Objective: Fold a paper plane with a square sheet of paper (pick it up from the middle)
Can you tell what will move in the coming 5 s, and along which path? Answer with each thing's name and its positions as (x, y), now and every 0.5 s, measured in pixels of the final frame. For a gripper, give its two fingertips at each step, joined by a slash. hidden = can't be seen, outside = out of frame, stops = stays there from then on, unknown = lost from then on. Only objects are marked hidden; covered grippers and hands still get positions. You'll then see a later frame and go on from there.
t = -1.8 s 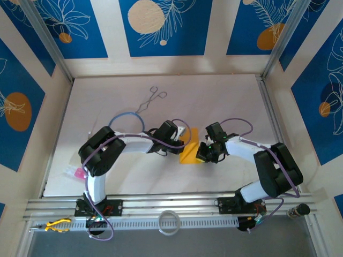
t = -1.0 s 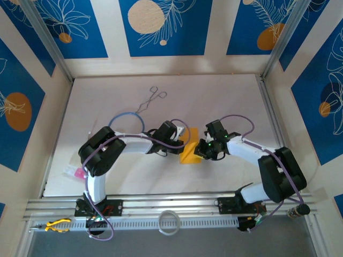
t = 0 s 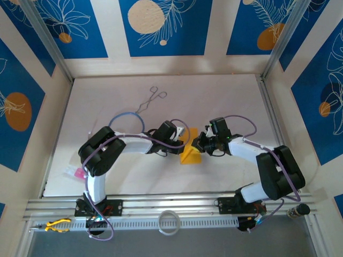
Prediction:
robot's left gripper: (183, 149)/(183, 149) (183, 149)/(183, 149) (183, 149)/(183, 149) (182, 149)/(183, 149) (182, 149)/(183, 149) (182, 149)/(183, 149) (182, 149)/(182, 149) (182, 149)/(183, 149) (182, 143)/(184, 143) (191, 151)/(191, 151) (192, 156)/(192, 156)

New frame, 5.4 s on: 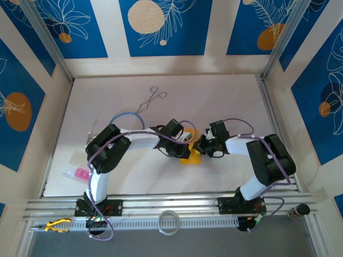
robot's left gripper: (189, 158)/(189, 159) (187, 160)/(188, 160) (184, 163)/(184, 163) (181, 163)/(181, 163) (189, 153)/(189, 153) (185, 158)/(185, 158) (185, 158)/(185, 158) (185, 158)/(185, 158) (185, 158)/(185, 158) (185, 158)/(185, 158) (193, 148)/(194, 148)
robot's right gripper: (194, 149)/(194, 149) (194, 149)/(194, 149) (193, 149)/(193, 149) (193, 149)/(193, 149) (193, 149)/(193, 149) (194, 148)/(194, 148) (188, 152)/(188, 152) (195, 147)/(195, 147) (199, 139)/(199, 139) (196, 148)/(196, 148) (197, 148)/(197, 148)

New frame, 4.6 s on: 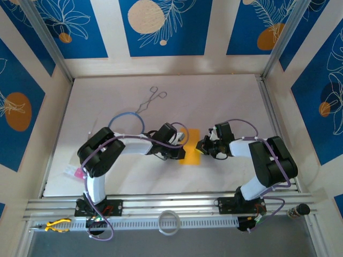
robot's left gripper: (184, 157)/(185, 157) (195, 148)/(195, 148) (195, 150)/(195, 150) (192, 153)/(192, 153) (192, 154)/(192, 154) (188, 157)/(188, 157) (178, 165)/(179, 165) (185, 154)/(186, 154) (184, 158)/(184, 158) stops

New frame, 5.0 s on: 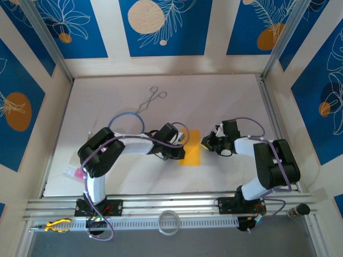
robot's left gripper: (184, 158)/(184, 158) (187, 146)/(188, 146) (183, 152)/(184, 152) stops
robot's right gripper: (201, 144)/(201, 144) (197, 153)/(200, 155) (195, 159)/(198, 161) (193, 159)/(196, 162) (189, 152)/(195, 156) (192, 146)/(197, 151) (195, 147)/(200, 152) (193, 150)/(199, 155) (190, 143)/(196, 147) (192, 142)/(198, 146) (195, 153)/(201, 158)

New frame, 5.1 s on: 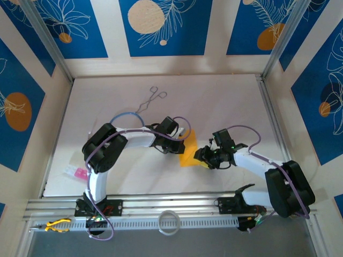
robot's right gripper: (195, 158)/(201, 163) (193, 158)/(199, 163) (191, 146)/(196, 151) (193, 156)/(199, 161) (193, 159)/(199, 163) (189, 148)/(195, 153) (189, 142)/(195, 146) (192, 142)/(196, 145) (191, 143)/(195, 146) stops

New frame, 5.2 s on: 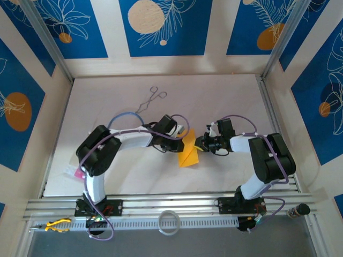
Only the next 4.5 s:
orange folded paper: (187, 148) (199, 137) (212, 138) (183, 143) stops
robot's left gripper: (181, 150)/(182, 150) (171, 134)/(174, 134) (145, 127)/(150, 127) (127, 130)/(134, 128) (143, 135)/(149, 134) (163, 140)/(168, 138) (168, 145)/(172, 144) (169, 150)/(173, 148) (172, 150)/(174, 149) (174, 149)/(177, 148)
robot's right gripper: (194, 145)/(195, 145) (203, 133)/(204, 133) (214, 133)/(214, 133) (175, 140)/(179, 138) (189, 137)/(191, 138) (189, 143)/(189, 143) (189, 146)/(189, 147) stops

